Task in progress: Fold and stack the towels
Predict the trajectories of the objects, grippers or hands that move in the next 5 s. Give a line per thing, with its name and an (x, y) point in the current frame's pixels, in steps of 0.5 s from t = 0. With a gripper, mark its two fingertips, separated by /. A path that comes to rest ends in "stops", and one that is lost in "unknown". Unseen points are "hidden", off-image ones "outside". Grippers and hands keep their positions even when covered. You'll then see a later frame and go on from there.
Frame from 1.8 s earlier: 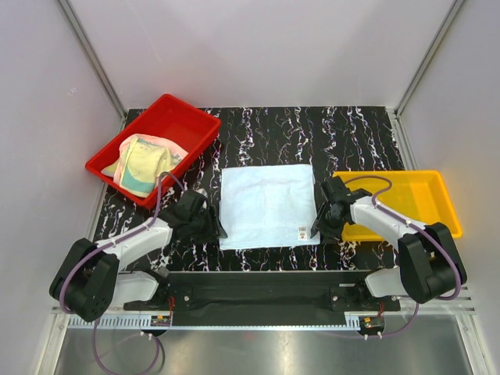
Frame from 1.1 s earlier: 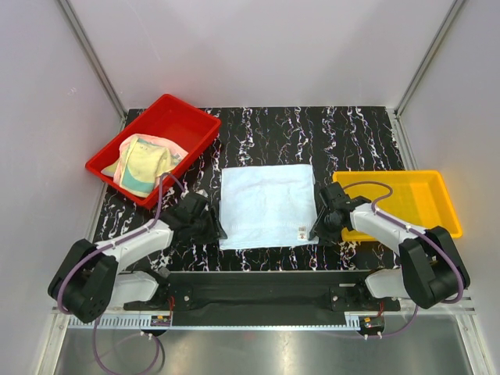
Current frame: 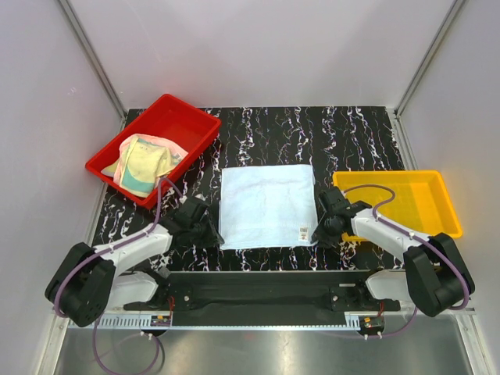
robot's left gripper: (219, 243)/(222, 241) (222, 241)/(222, 241) (215, 245)/(215, 245) (206, 248)/(217, 244) (207, 171)/(218, 169) (217, 173)/(225, 173) (217, 174)/(219, 174) (210, 171)/(220, 171) (201, 230)/(216, 229) (206, 239)/(220, 237) (209, 239)/(221, 236)
robot's right gripper: (313, 242)/(316, 244) (312, 242)/(312, 242) (312, 243)/(312, 243) (311, 245)/(317, 248) (288, 212)/(293, 213) (288, 222)/(292, 223) (288, 222)/(292, 223) (291, 221)/(298, 223) (307, 242)/(319, 246) (306, 244)/(316, 249) (304, 245)/(311, 248)

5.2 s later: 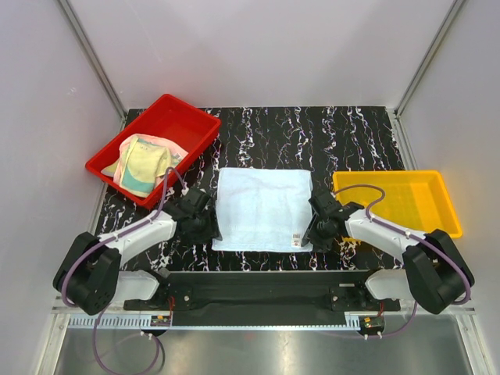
light blue towel: (264, 210) (263, 211) (262, 213) (262, 209) (265, 188) (273, 125) (271, 151) (268, 185) (267, 198) stops
robot's left gripper: (207, 242)/(220, 238) (215, 242)/(216, 242) (218, 243)/(218, 243) (214, 239)/(214, 239) (222, 197)/(222, 197) (231, 100)/(231, 100) (229, 158)/(229, 158) (221, 226)/(221, 226) (220, 183)/(229, 181) (226, 162)/(234, 162) (223, 161)/(232, 161)
robot's right gripper: (303, 245)/(311, 249) (307, 249)/(307, 249) (306, 249)/(307, 249) (308, 244)/(308, 244) (307, 204)/(307, 204) (314, 93)/(314, 93) (317, 166)/(318, 166) (311, 232)/(312, 232) (307, 197)/(314, 198) (303, 158)/(307, 158) (309, 156)/(314, 156)

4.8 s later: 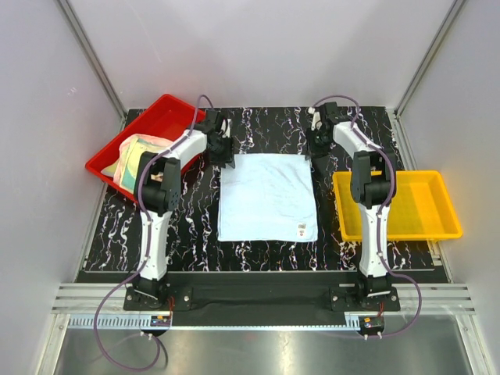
light blue towel: (267, 198) (268, 197) (268, 197) (268, 197) (269, 195) (271, 190) (271, 185) (272, 191) (273, 201) stops
robot's left gripper: (225, 166)/(233, 166) (222, 145)/(234, 147) (223, 151)/(232, 154) (224, 153)/(230, 156) (228, 155)/(228, 155) (226, 146)/(226, 146) (226, 143)/(226, 143) (227, 152)/(227, 152) (224, 182)/(224, 182) (225, 202)/(225, 202) (222, 210)/(230, 214)
robot's right gripper: (307, 158)/(311, 158) (307, 157)/(315, 155) (308, 153)/(314, 151) (310, 157)/(310, 157) (310, 154)/(310, 154) (313, 144)/(313, 144) (316, 140)/(316, 140) (323, 151)/(323, 151) (321, 185)/(321, 185) (320, 199)/(320, 199) (320, 207)/(323, 203)

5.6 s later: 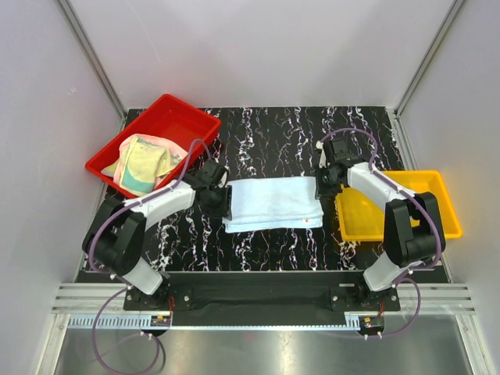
light blue towel: (273, 204) (270, 205) (270, 205) (270, 205) (270, 205) (270, 205) (270, 205) (272, 207) (273, 213) (273, 216) (273, 219)
robot's left gripper: (222, 217)/(231, 217) (204, 212)/(213, 210) (212, 215)/(223, 212) (215, 221)/(224, 218) (221, 220)/(221, 220) (222, 216)/(222, 216) (223, 212)/(223, 212) (225, 213)/(225, 213) (222, 223)/(222, 223) (221, 234)/(221, 234) (214, 233)/(220, 232)
robot's right gripper: (317, 197)/(318, 197) (315, 218)/(317, 218) (316, 207)/(321, 208) (314, 217)/(320, 219) (316, 219)/(319, 220) (319, 220)/(319, 220) (321, 213)/(321, 213) (324, 212)/(324, 212) (325, 223)/(325, 223) (328, 235)/(328, 235) (326, 232)/(329, 234)

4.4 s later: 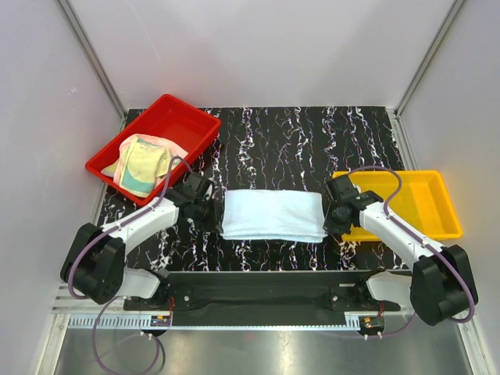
light blue towel: (273, 216) (273, 219) (273, 219) (273, 219) (269, 219) (267, 219) (269, 221) (297, 212) (343, 203) (368, 200) (386, 203)
robot's left gripper: (222, 230)/(222, 230) (214, 236)/(220, 235) (231, 226)/(238, 225) (234, 211)/(243, 209) (231, 216)/(240, 213) (228, 217)/(237, 215) (219, 209)/(231, 207) (200, 187)/(213, 185) (201, 190)/(214, 189) stops
robot's right gripper: (327, 232)/(327, 232) (326, 235)/(329, 236) (312, 231)/(316, 232) (311, 215)/(324, 220) (308, 215)/(322, 218) (304, 220)/(312, 222) (310, 223)/(310, 223) (335, 201)/(335, 201) (388, 196)/(388, 196) (414, 189)/(414, 189) (428, 190)/(428, 190)

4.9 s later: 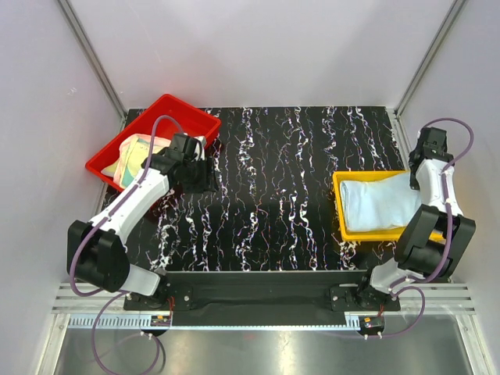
robot's left gripper: (203, 191)/(217, 190) (206, 185)/(220, 184) (201, 173)/(215, 171) (145, 159)/(158, 154) (150, 150)/(150, 150) (151, 161)/(151, 161) (146, 104)/(147, 104) (152, 157)/(163, 156) (149, 160)/(150, 160) (148, 157)/(160, 156) (153, 160)/(153, 160)
robot's right gripper: (427, 191)/(427, 191) (417, 188)/(441, 189) (368, 177)/(389, 180) (327, 156)/(344, 159) (321, 151)/(339, 154) (321, 150)/(339, 154) (321, 147)/(339, 151) (319, 148)/(337, 152) (311, 152)/(327, 157) stops

